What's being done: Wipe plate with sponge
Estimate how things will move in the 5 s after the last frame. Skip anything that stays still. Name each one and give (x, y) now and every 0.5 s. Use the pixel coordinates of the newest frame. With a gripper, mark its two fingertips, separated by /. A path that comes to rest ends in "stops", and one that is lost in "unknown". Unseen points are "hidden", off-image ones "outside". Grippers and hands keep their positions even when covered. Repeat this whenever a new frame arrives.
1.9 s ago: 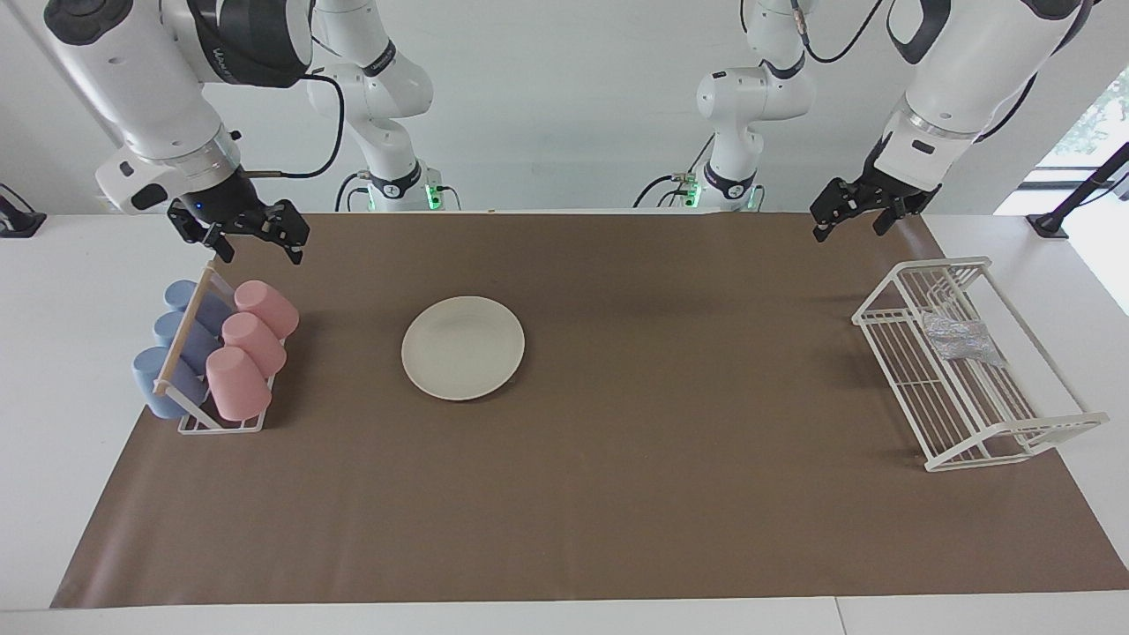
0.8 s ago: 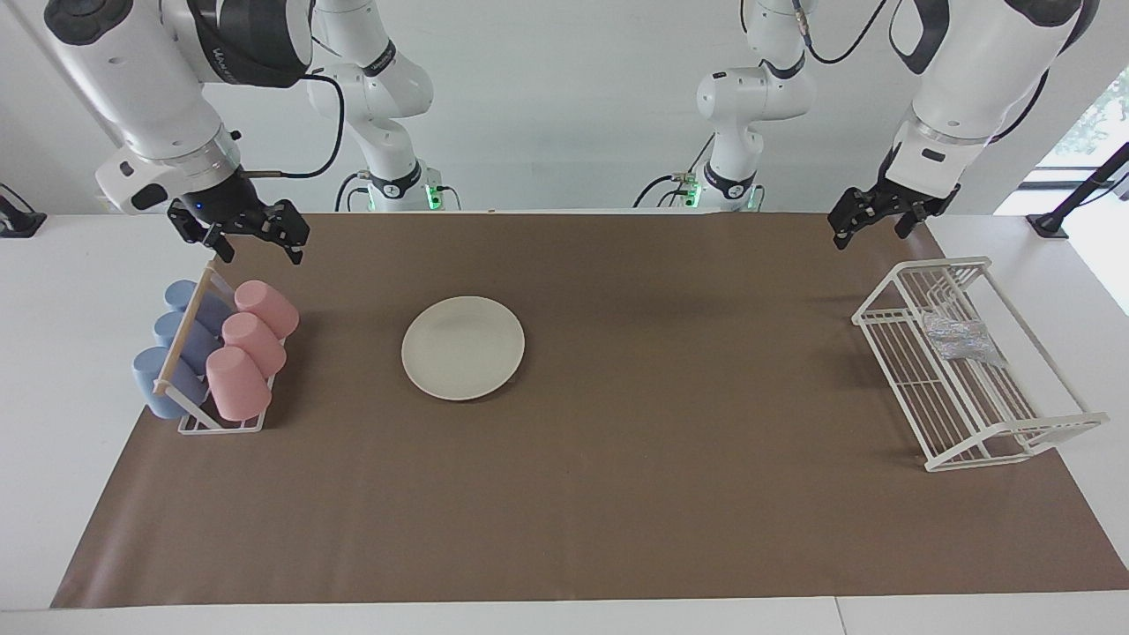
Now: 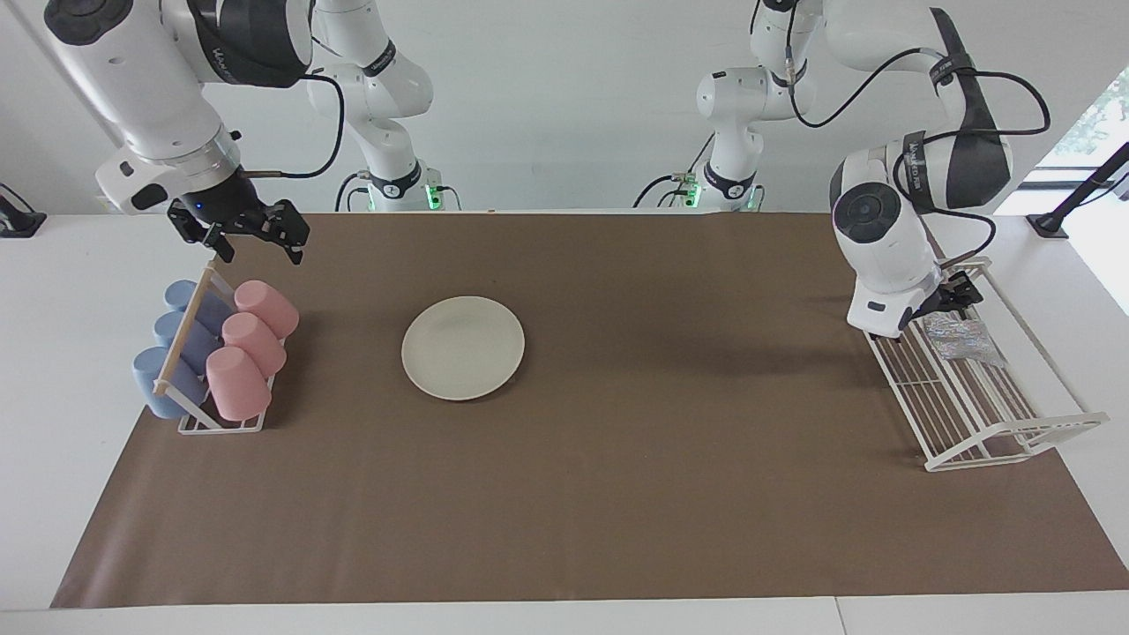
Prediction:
silver mesh sponge: (961, 339) (961, 339) (962, 339) (973, 340) (958, 337) (869, 326) (791, 304) (712, 268) (670, 251) (634, 245) (621, 247)
robot's left gripper: (901, 337)/(961, 315) (914, 350)/(973, 328) (936, 346)/(962, 336) (949, 342)/(951, 341) (957, 334)/(959, 332) (871, 325)/(873, 324) (802, 298)/(803, 298) (727, 261)/(728, 261) (689, 244)/(689, 244) (656, 238)/(656, 239) (642, 238)/(642, 239)
robot's right gripper: (231, 258)/(295, 260) (237, 257)/(301, 261) (254, 253)/(314, 264) (285, 246)/(336, 269) (332, 240)/(369, 273) (380, 229)/(403, 269) (441, 220)/(456, 260) (497, 217)/(513, 255) (547, 223)/(563, 259) (570, 221)/(580, 260) (593, 203)/(604, 241)

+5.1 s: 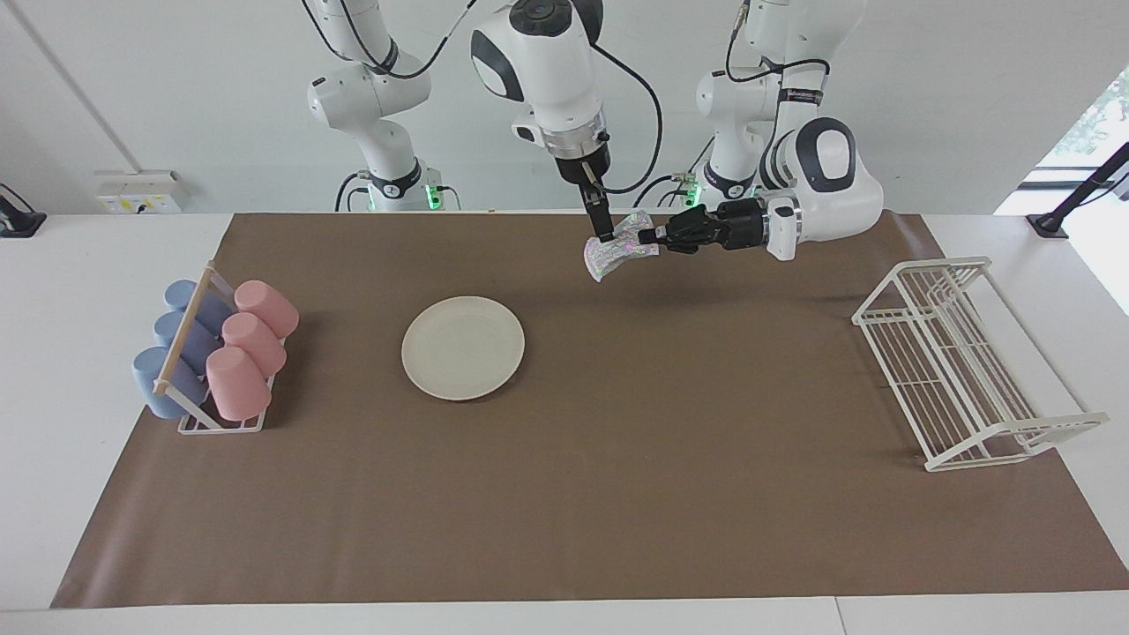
silver mesh sponge: (619, 247) (621, 249) (619, 247) (619, 247) (619, 247) (619, 247) (617, 247) (607, 252) (531, 294) (480, 334) (479, 342)
robot's left gripper: (641, 238)/(641, 239) (640, 240)/(640, 241) (640, 240)/(640, 241) (640, 240)/(640, 241) (640, 240)/(640, 241) (639, 240)/(639, 241) (638, 238)/(637, 239) (645, 228)/(641, 246) (654, 227)/(649, 249) (689, 237)/(686, 259) (717, 244)/(732, 266)
robot's right gripper: (596, 201)/(608, 240) (598, 205)/(610, 244) (597, 223)/(608, 261) (602, 228)/(613, 266) (603, 231)/(614, 266) (613, 244)/(618, 260) (614, 252)/(616, 256) (603, 255)/(605, 260) (514, 305)/(516, 309) (472, 339)/(473, 343) (475, 347)/(476, 351)

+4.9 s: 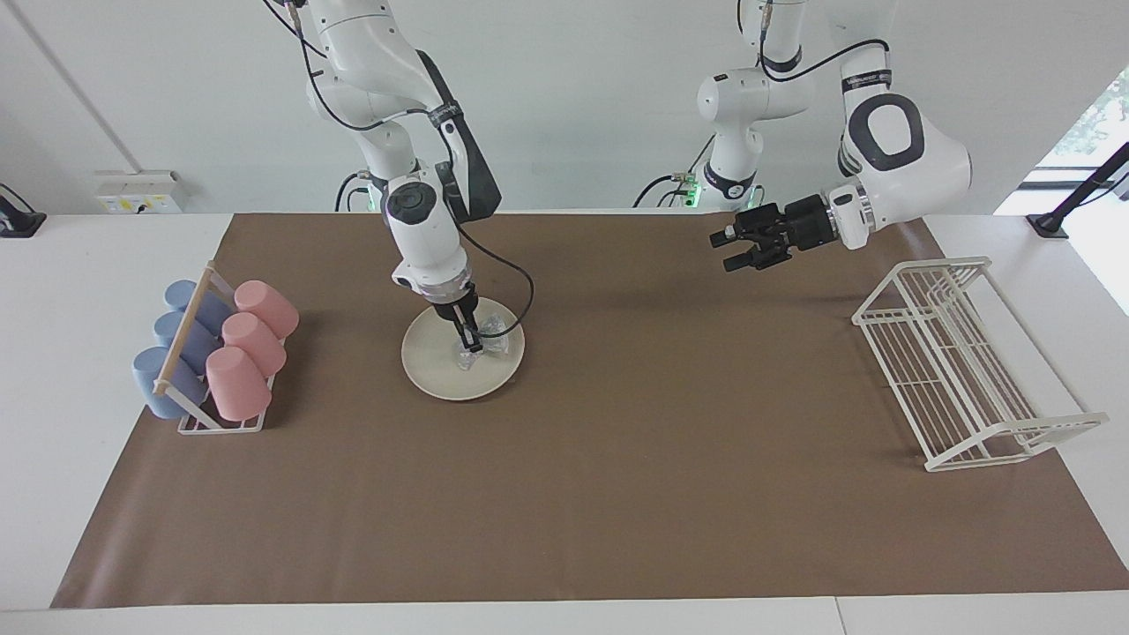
silver mesh sponge: (483, 340) (458, 348) (453, 349) (485, 339) (487, 341) (454, 352) (469, 345) (509, 327) (531, 308) (551, 272) (556, 233)
robot's left gripper: (713, 243)/(725, 266) (742, 247)/(770, 264) (757, 249)/(794, 264) (763, 249)/(802, 263) (764, 249)/(803, 263) (764, 249)/(803, 263) (764, 249)/(803, 263) (764, 249)/(803, 263) (764, 249)/(803, 263) (763, 247)/(801, 262) (717, 233)/(739, 254)
robot's right gripper: (475, 347)/(477, 350) (438, 358)/(440, 362) (450, 355)/(451, 359) (485, 346)/(486, 349) (493, 343)/(494, 347) (439, 360)/(441, 364) (456, 355)/(457, 359) (496, 342)/(497, 346) (518, 322)/(519, 326) (561, 270)/(562, 274) (552, 229)/(553, 233)

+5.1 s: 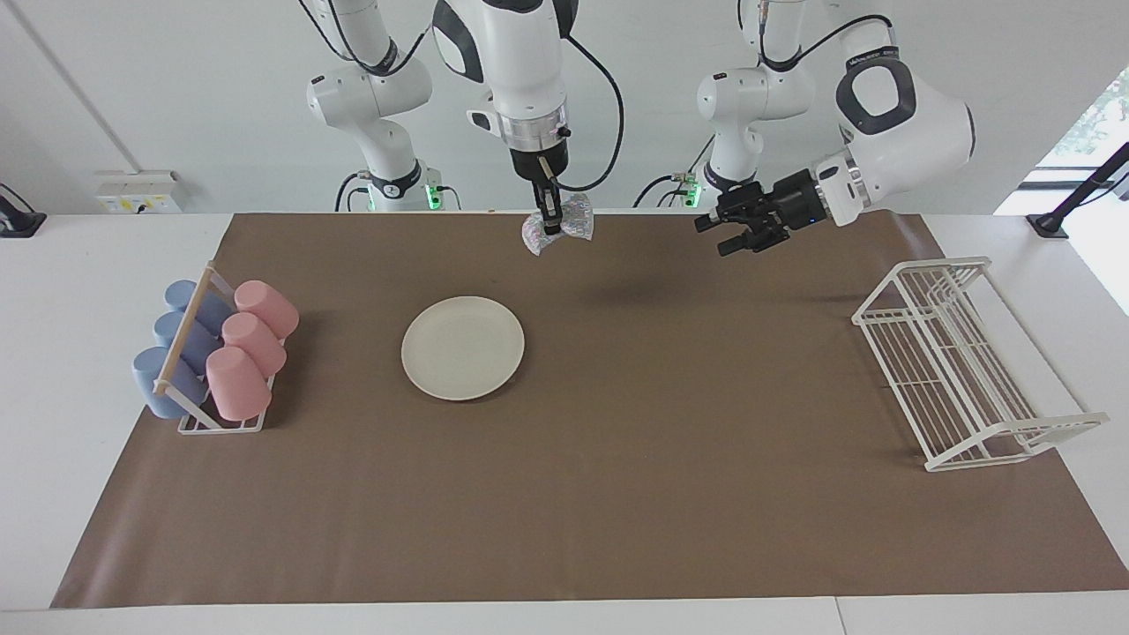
silver mesh sponge: (558, 222) (558, 222) (558, 222) (557, 224) (556, 226) (558, 231) (593, 250) (660, 275) (737, 295) (810, 297) (885, 295)
robot's left gripper: (696, 226)/(717, 249) (633, 203)/(643, 233) (585, 200)/(597, 229) (575, 206)/(582, 222) (573, 212)/(574, 213) (575, 214)/(575, 215) (607, 233)/(608, 234) (669, 261)/(670, 261) (740, 278)/(741, 278) (809, 276)/(812, 275) (865, 280)/(867, 279)
robot's right gripper: (552, 229)/(553, 233) (552, 229)/(553, 234) (552, 229)/(553, 234) (552, 229)/(553, 234) (551, 231)/(552, 235) (541, 221)/(548, 244) (452, 212)/(493, 240) (341, 245)/(398, 251) (322, 248)/(380, 252) (299, 254)/(358, 253) (289, 257)/(349, 255)

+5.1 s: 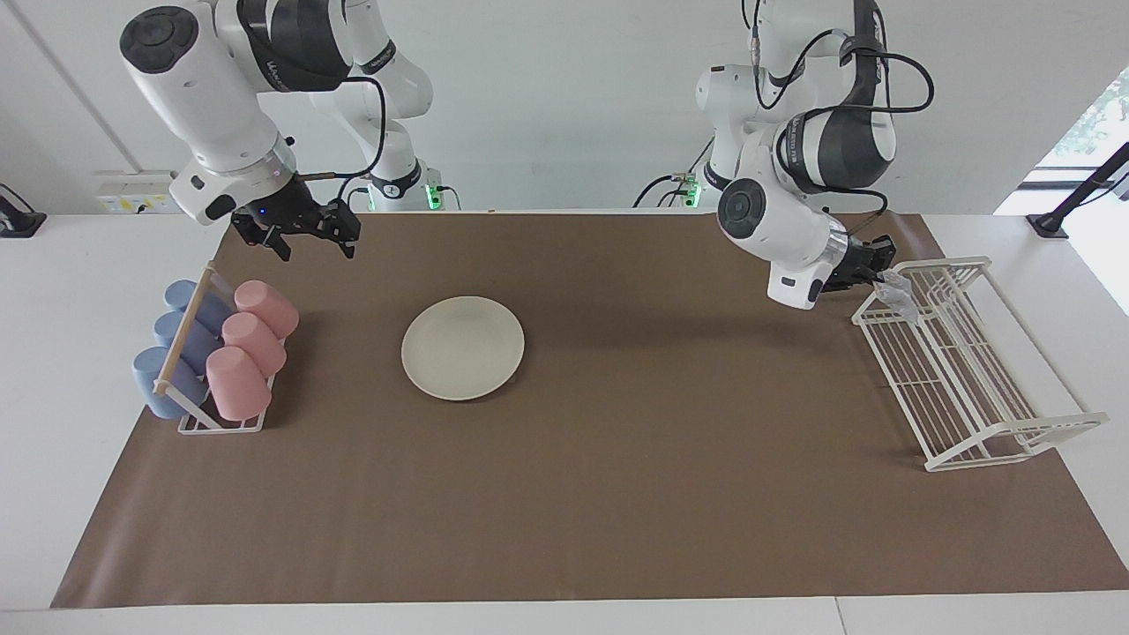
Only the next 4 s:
silver mesh sponge: (894, 295) (937, 310) (960, 330) stops
robot's left gripper: (874, 280)/(877, 278) (914, 301)/(916, 300) (943, 321)/(945, 320) (937, 331)/(940, 330) (916, 342)/(951, 322) (888, 352)/(939, 322) (875, 327)/(929, 295) (863, 274)/(912, 252) (836, 238)/(889, 227)
robot's right gripper: (289, 257)/(349, 255) (261, 245)/(319, 245) (244, 239)/(305, 239) stops

